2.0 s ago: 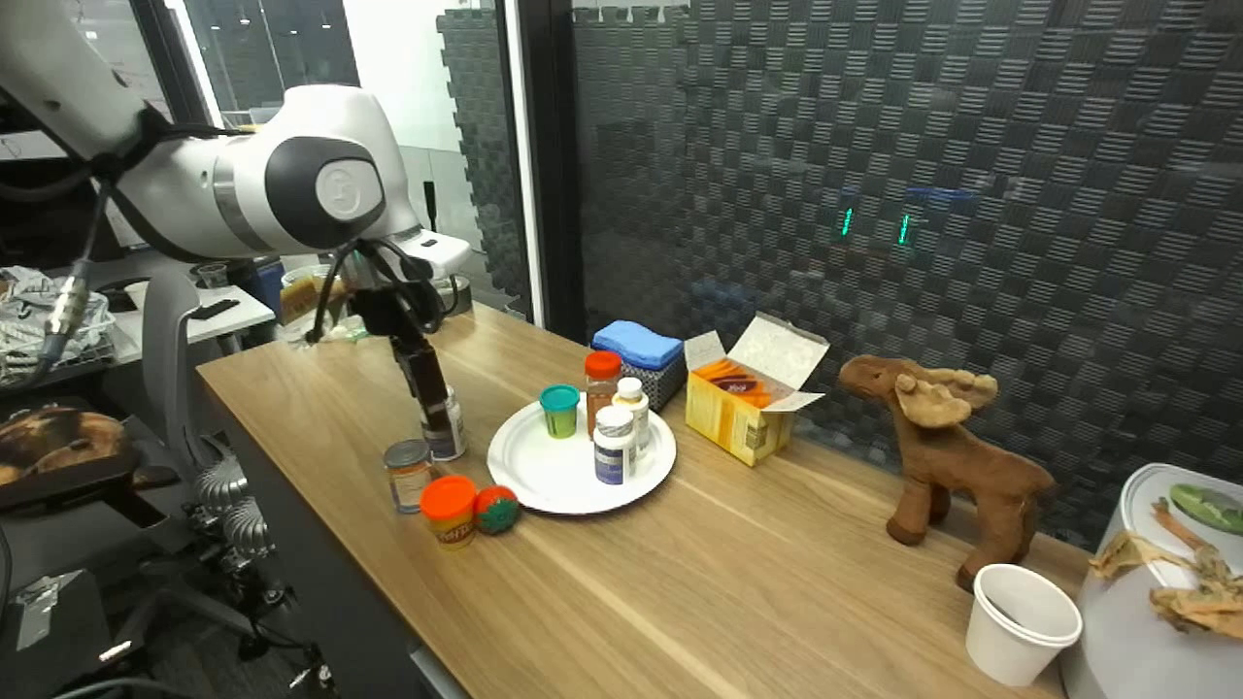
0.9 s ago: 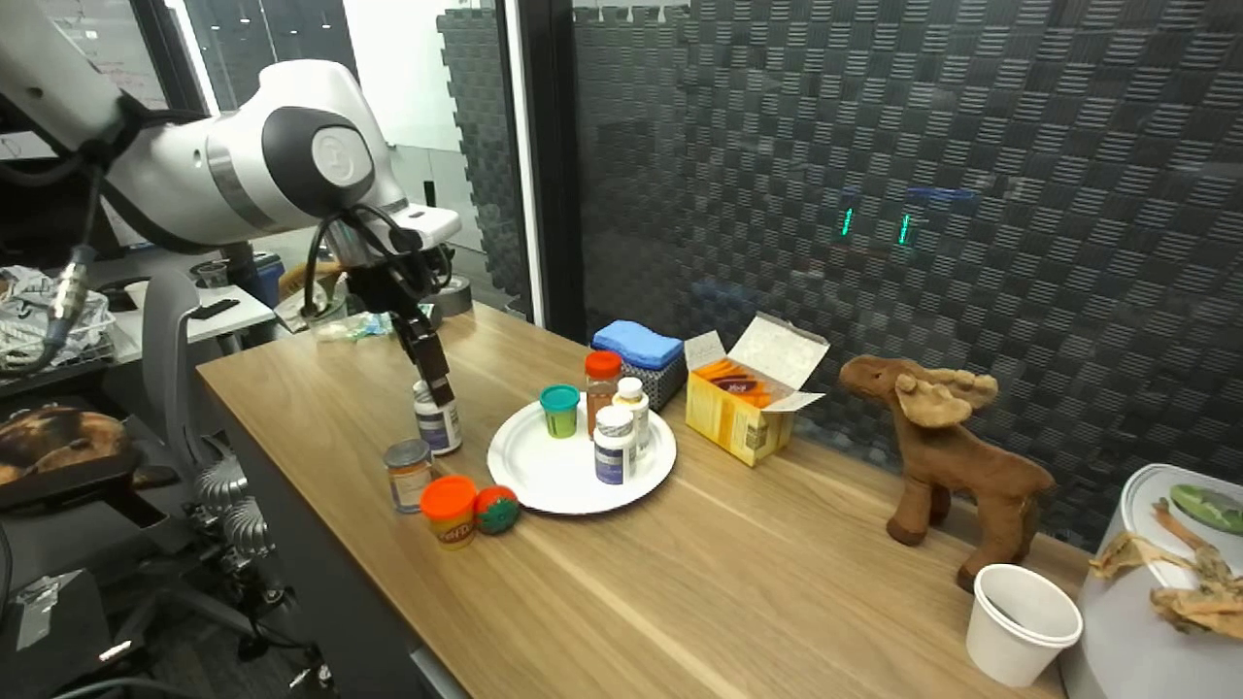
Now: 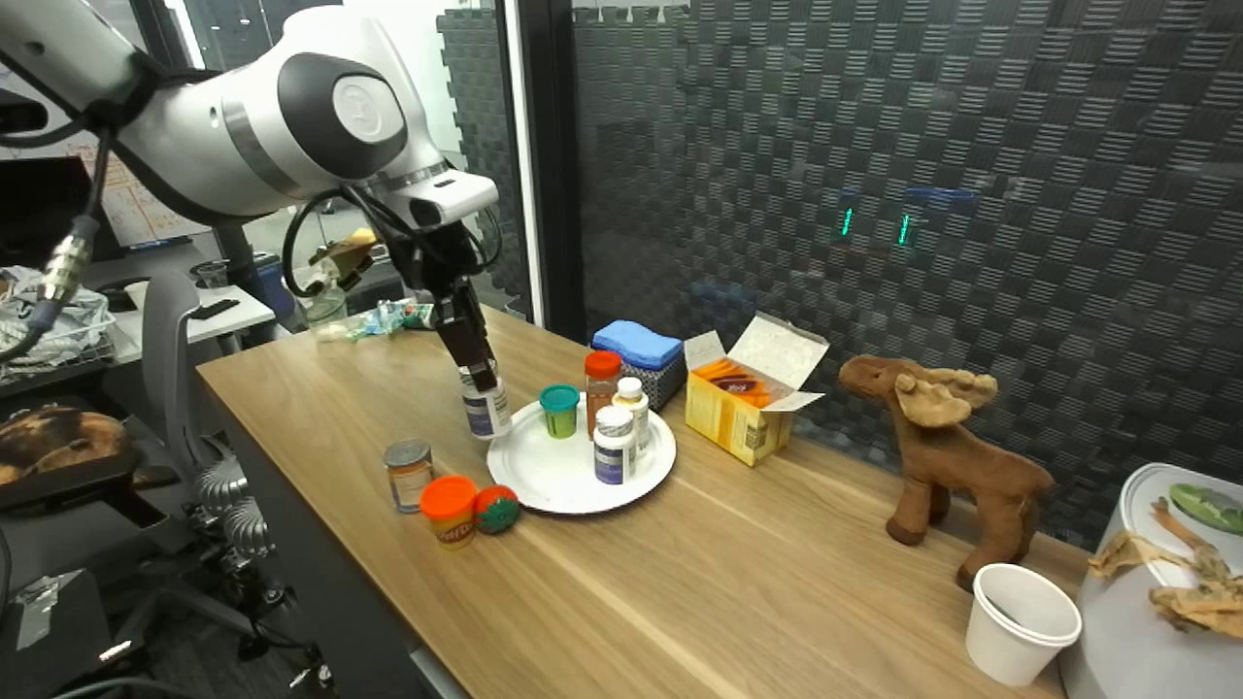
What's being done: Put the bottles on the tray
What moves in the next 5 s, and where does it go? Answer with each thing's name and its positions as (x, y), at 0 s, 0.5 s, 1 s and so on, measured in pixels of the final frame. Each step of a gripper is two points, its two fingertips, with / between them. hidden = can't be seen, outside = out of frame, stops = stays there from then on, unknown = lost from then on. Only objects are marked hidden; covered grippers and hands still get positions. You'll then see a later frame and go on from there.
white pill bottle with purple label: (484, 400) (529, 422) (577, 427) (581, 427) stops
gripper: (490, 386)/(490, 369) (534, 410)/(537, 390) (579, 418)/(584, 397) (581, 419)/(586, 397) (570, 413)/(581, 371) (526, 366)/(538, 322) (380, 424)/(408, 382) (354, 454)/(388, 408) (348, 478)/(388, 428) (365, 473)/(401, 421) (373, 477)/(408, 424)

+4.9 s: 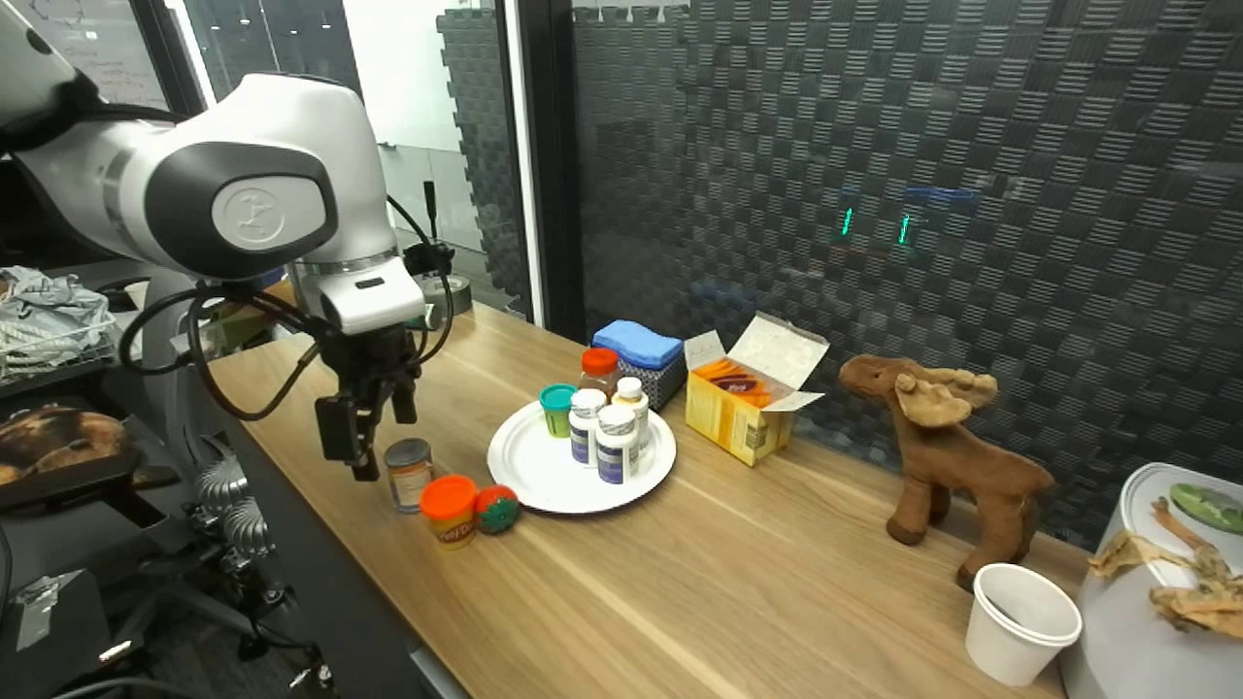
small tin can: (410, 476) (415, 473) (419, 467) (428, 442) (457, 419) (491, 421) (512, 424) (520, 430) (530, 434) stops
gripper: (371, 476)/(406, 424) (390, 471)/(417, 427) (409, 466)/(423, 441) (414, 433)/(426, 411) (449, 399)/(458, 380) (482, 413)/(491, 394) (504, 407)/(514, 387) (508, 421)/(517, 401) (508, 429)/(518, 404) (497, 423)/(517, 379) (470, 411)/(483, 373)

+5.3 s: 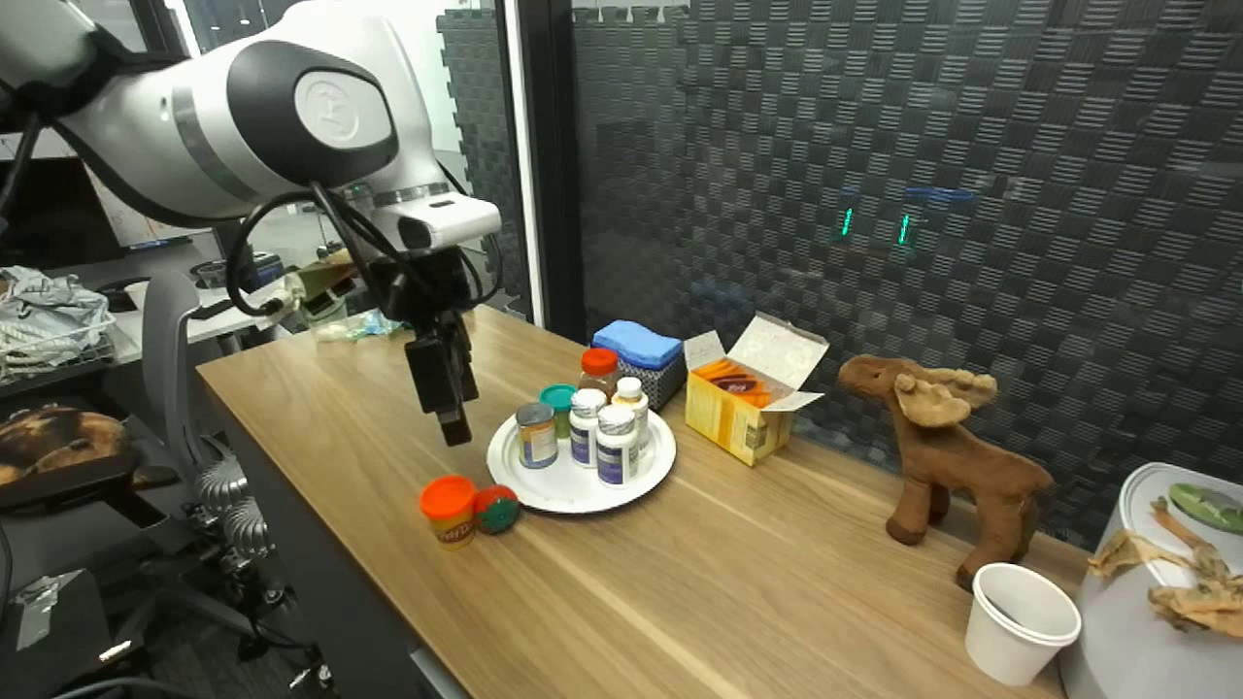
orange-lidded Play-Doh tub: (451, 511) (451, 511) (451, 511) (461, 496) (479, 473) (497, 449) (526, 446) (560, 454) (594, 462) stops
red plush strawberry: (495, 509) (495, 509) (495, 509) (498, 514) (504, 524) stops
gripper: (463, 439)/(470, 400) (447, 515)/(445, 462) (442, 526)/(439, 470) (453, 515)/(450, 482) (458, 487)/(455, 456) (486, 436)/(485, 407) (538, 462)/(539, 434) (585, 462)/(586, 434) (590, 469)/(591, 438) (590, 442)/(591, 392) (574, 417)/(576, 364)

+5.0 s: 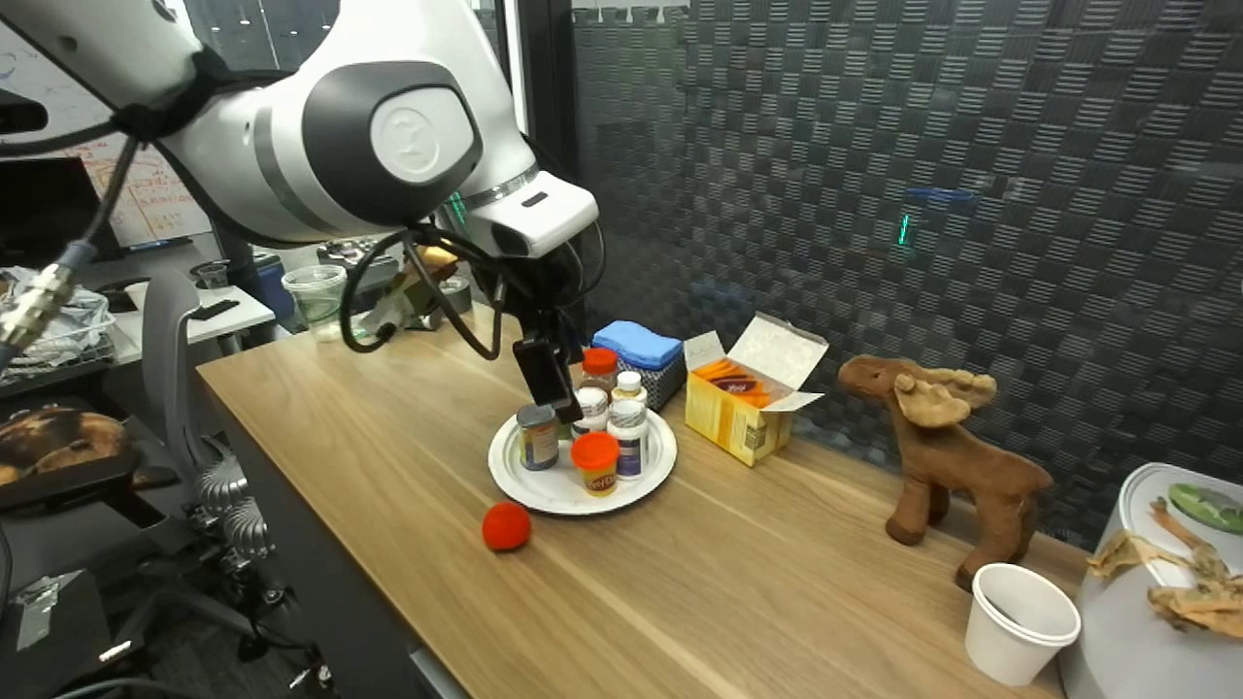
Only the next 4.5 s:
red plush strawberry: (505, 526) (505, 526) (505, 526) (505, 526) (506, 523) (515, 503) (522, 482) (530, 461) (541, 450) (560, 454)
gripper: (574, 417)/(576, 364) (523, 487)/(528, 427) (500, 533)/(508, 467) (490, 560)/(501, 490) (490, 562)/(500, 511) (506, 544)/(512, 507) (507, 490)/(508, 456) (511, 477)/(511, 446) (530, 464)/(527, 418) (504, 432)/(499, 375)

